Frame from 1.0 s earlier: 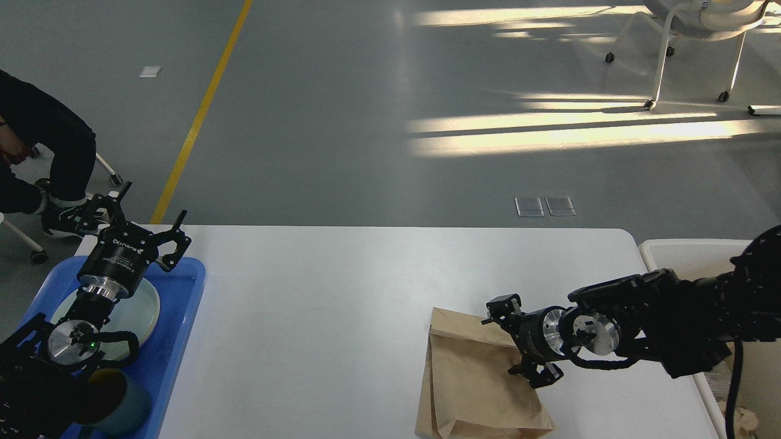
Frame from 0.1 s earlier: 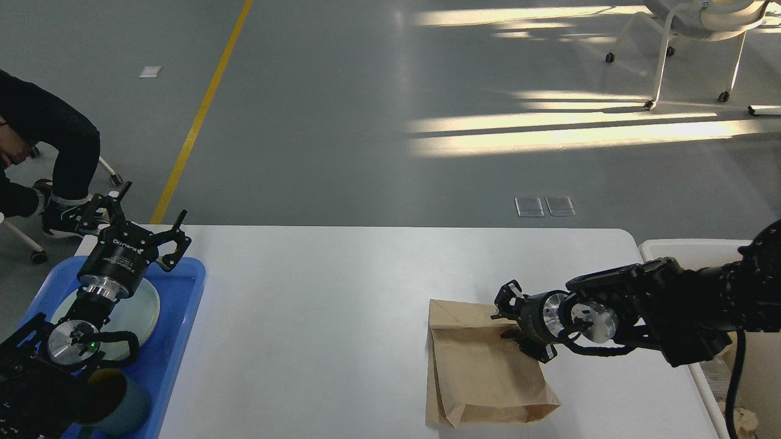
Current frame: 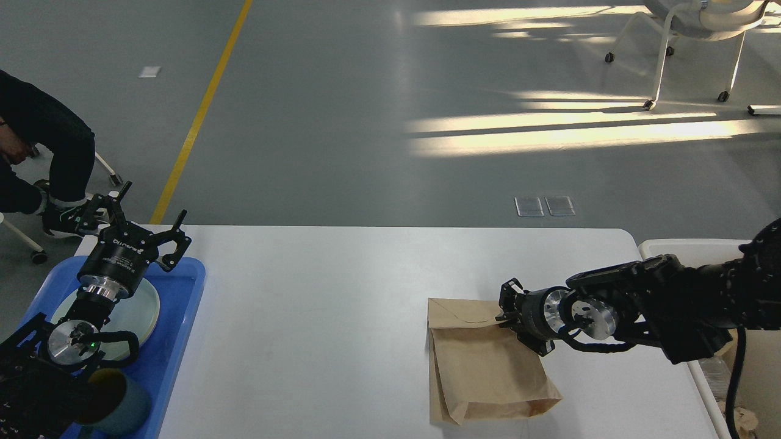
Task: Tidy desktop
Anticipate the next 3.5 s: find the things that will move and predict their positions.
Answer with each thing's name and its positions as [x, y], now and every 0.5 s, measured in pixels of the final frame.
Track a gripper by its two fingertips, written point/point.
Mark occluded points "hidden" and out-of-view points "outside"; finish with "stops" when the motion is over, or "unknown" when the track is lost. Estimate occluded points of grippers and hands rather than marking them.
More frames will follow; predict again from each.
brown paper bag: [487, 361] [520, 288] [553, 216] [620, 168] [682, 277] [741, 388] stops
robot's right gripper: [501, 314]/[501, 314] [526, 271]/[526, 271] [555, 117]/[555, 117] [649, 127]/[649, 127] [763, 238]/[767, 244] [772, 258]/outside [697, 129]/[683, 179] [614, 81]/[574, 122]

